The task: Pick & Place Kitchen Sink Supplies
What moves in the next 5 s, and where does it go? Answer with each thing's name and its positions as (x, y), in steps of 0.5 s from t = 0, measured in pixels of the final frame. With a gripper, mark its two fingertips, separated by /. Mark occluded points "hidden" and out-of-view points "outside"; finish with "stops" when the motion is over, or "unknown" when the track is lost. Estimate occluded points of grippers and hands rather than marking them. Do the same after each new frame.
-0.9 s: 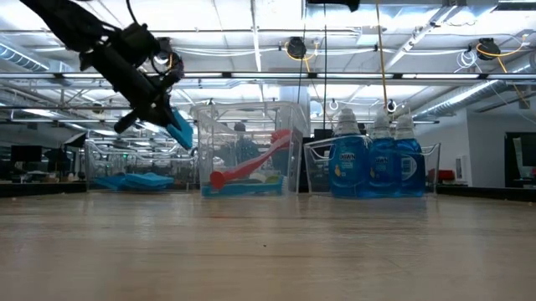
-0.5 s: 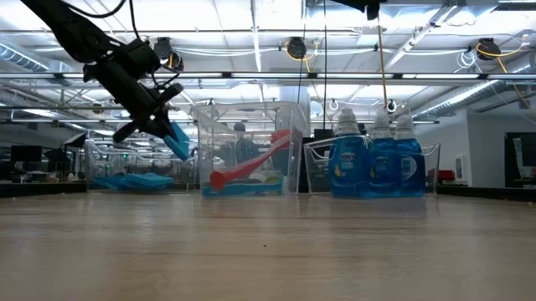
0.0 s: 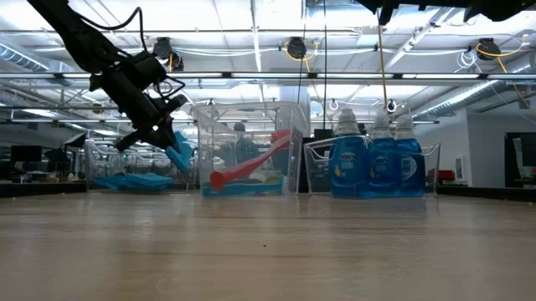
blue sponge: (178, 151) (179, 153) (183, 173) stops
robot's left gripper: (180, 152)/(182, 151) (181, 152)/(184, 149) (176, 150)/(191, 136) (164, 117)/(180, 98) (165, 72)/(171, 47) (142, 14)/outside (109, 12)/outside (122, 26)/outside (125, 27)/outside (143, 27)/outside (132, 24)/outside
robot's right gripper: outside outside outside outside outside outside (395, 17)/(394, 29) (396, 46)/(395, 57) (407, 52)/(405, 64) (405, 71)/(404, 83) (405, 63)/(403, 75)

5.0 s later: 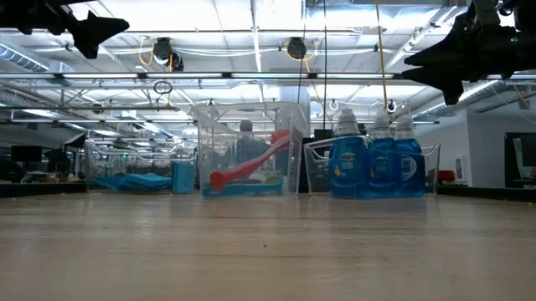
robot's left gripper: (132, 24)/outside (121, 39)/(100, 12) (130, 63)/(111, 34) (134, 79)/(116, 54) (133, 81)/(114, 51) (132, 78)/(112, 49) stops
robot's right gripper: (405, 63)/(403, 75) (404, 67)/(401, 78) (402, 75)/(400, 87) (404, 84)/(401, 95) stops

